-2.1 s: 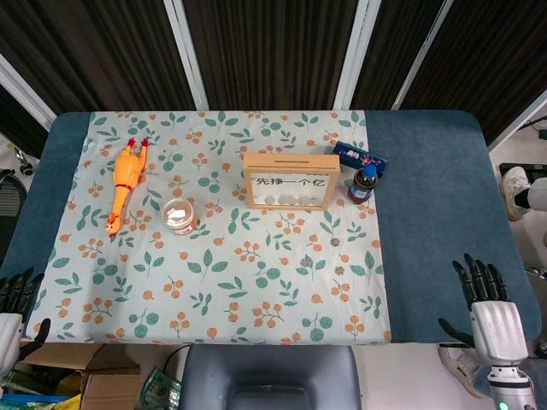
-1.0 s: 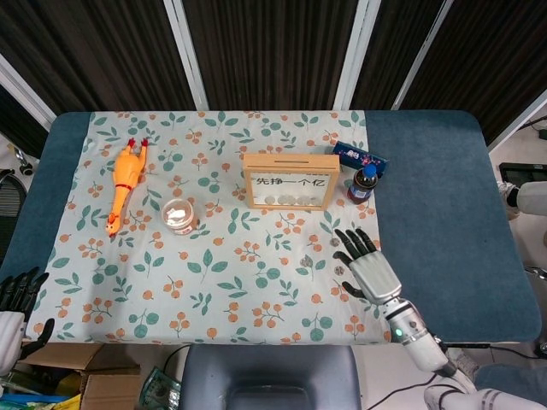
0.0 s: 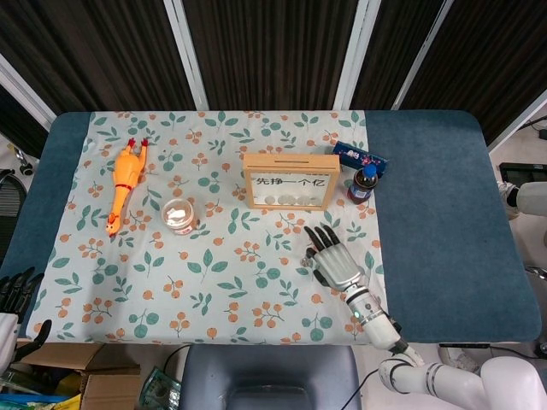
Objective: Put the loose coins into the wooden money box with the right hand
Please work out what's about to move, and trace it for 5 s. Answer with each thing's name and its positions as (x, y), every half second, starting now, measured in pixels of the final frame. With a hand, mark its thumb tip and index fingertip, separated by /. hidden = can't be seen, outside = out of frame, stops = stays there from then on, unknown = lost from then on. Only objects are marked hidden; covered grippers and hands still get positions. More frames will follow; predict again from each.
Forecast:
silver coin: (305, 262) (305, 262) (305, 262) (305, 262) (305, 262) (305, 262) (305, 261) (306, 259) (306, 236) (309, 174) (299, 155)
right robot hand: (315, 272)/(309, 257) (311, 273)/(306, 259) (310, 272)/(305, 259) (310, 270)/(305, 258) (309, 268)/(305, 259) (307, 266)/(305, 260) (307, 264)/(305, 259) (306, 261)/(306, 257) (306, 238)/(307, 234) (308, 176)/(310, 172) (298, 157)/(299, 152)

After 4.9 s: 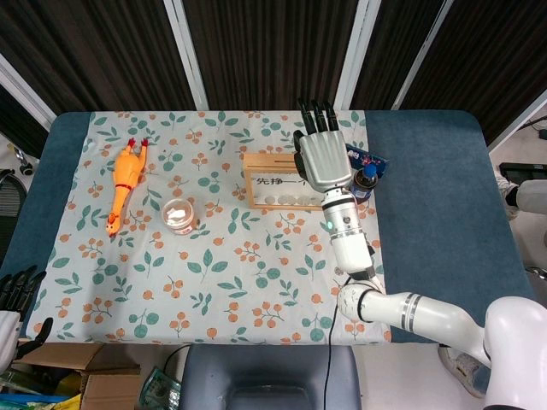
silver coin: (298, 154) (303, 160) (307, 161) (303, 164) hidden (297, 201) stops
right robot hand: (297, 155)/(298, 150) (302, 161)/(302, 156) (307, 163)/(307, 158) (303, 166)/(303, 160) (303, 167)/(297, 139) (328, 214)/(320, 186) (355, 270)/(349, 253) (354, 282)/(348, 269) (350, 282)/(344, 270) (347, 279)/(341, 269) (346, 278)/(341, 268)

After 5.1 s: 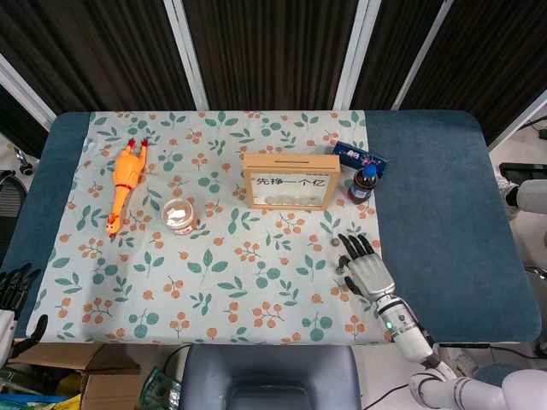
silver coin: (339, 271) (339, 271) (339, 271) (338, 272) (335, 269) (319, 240) (311, 179) (304, 156) (302, 159) (305, 161) hidden
right robot hand: (346, 278)/(341, 267) (342, 277)/(337, 267) (340, 276)/(337, 268) (338, 275)/(338, 269) (335, 272)/(335, 266) (319, 242)/(319, 237) (311, 180)/(312, 176) (303, 158)/(304, 154) (301, 161)/(303, 157) (304, 162)/(306, 157) (305, 163)/(303, 150)

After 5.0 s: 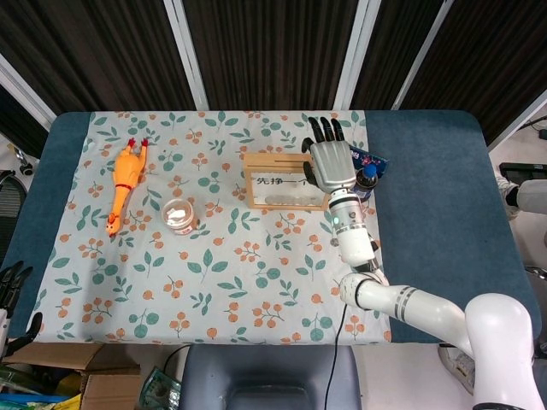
right robot hand: (305, 163)/(303, 150) (312, 189)/(308, 170) (355, 232)/(351, 214) (359, 251)/(356, 235) (349, 251)/(346, 237) (340, 251)/(336, 238) (339, 251)/(336, 239) (338, 250)/(335, 239) (337, 248)/(335, 239) stops

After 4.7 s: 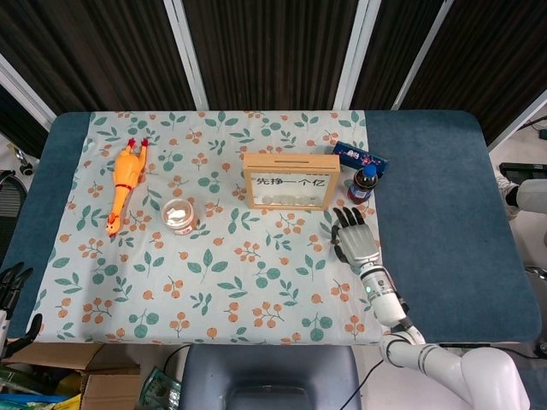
silver coin: (335, 242) (334, 242) (332, 241) (327, 238) (329, 203) (320, 161) (306, 158) (305, 160) hidden (311, 202) (311, 202)
right robot hand: (336, 246)/(334, 239) (334, 245)/(334, 239) (332, 244)/(332, 239) (327, 240)/(327, 236) (328, 206)/(330, 201) (319, 163)/(321, 159) (305, 159)/(306, 155) (304, 161)/(305, 157) (305, 163)/(303, 150) (325, 178)/(318, 148) (426, 278)/(434, 225)

